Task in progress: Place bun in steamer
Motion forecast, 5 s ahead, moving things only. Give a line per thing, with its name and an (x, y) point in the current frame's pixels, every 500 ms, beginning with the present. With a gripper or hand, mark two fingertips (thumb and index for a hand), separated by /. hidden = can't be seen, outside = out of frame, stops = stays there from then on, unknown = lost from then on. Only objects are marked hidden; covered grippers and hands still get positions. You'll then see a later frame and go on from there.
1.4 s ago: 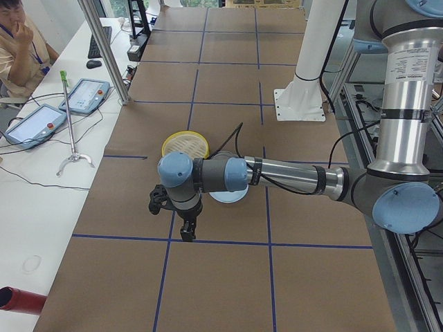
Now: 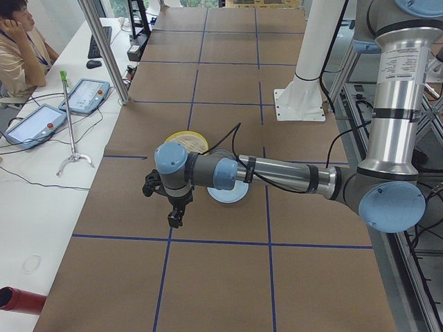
white bun: hidden hidden hidden (230, 184) (230, 184) (230, 184) (226, 179) (216, 165) (204, 155) (191, 146) (191, 147)
human hand: (7, 24)/(8, 19) (9, 26)/(8, 21) (11, 28)/(9, 23) (13, 29)/(9, 25) (12, 30)/(8, 26) (11, 30)/(7, 26) (11, 30)/(8, 26) (11, 31)/(9, 26) (12, 31)/(13, 26) (14, 30)/(19, 25) (15, 31)/(20, 25)
robot's left gripper: (180, 225)/(190, 202) (192, 200)/(200, 181) (213, 188)/(221, 172) (220, 188)/(229, 174) (223, 193)/(231, 179) (226, 192)/(233, 181) (227, 188)/(231, 182) (218, 169)/(220, 165) (199, 156)/(201, 152) (188, 151)/(188, 146) (192, 154)/(192, 149)

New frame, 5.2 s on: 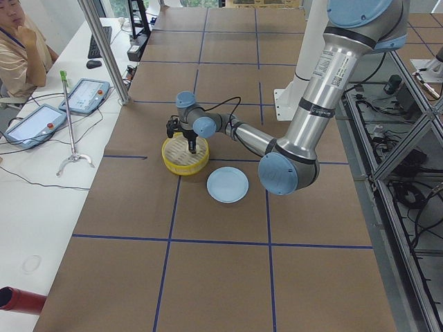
human hand: (15, 31)/(19, 26) (15, 30)/(20, 25) (14, 28)/(21, 23) (15, 28)/(21, 23) (17, 28)/(21, 22) (21, 28)/(24, 23) (27, 30)/(30, 24) (31, 30)/(35, 24) stops
robot's left gripper: (194, 154)/(194, 150) (192, 154)/(192, 149) (190, 155)/(190, 150) (190, 156)/(191, 151) (189, 157)/(190, 147) (174, 160)/(177, 146) (159, 194)/(167, 176) (158, 239)/(168, 215) (175, 239)/(180, 214) (179, 236)/(183, 211) (183, 236)/(189, 211)

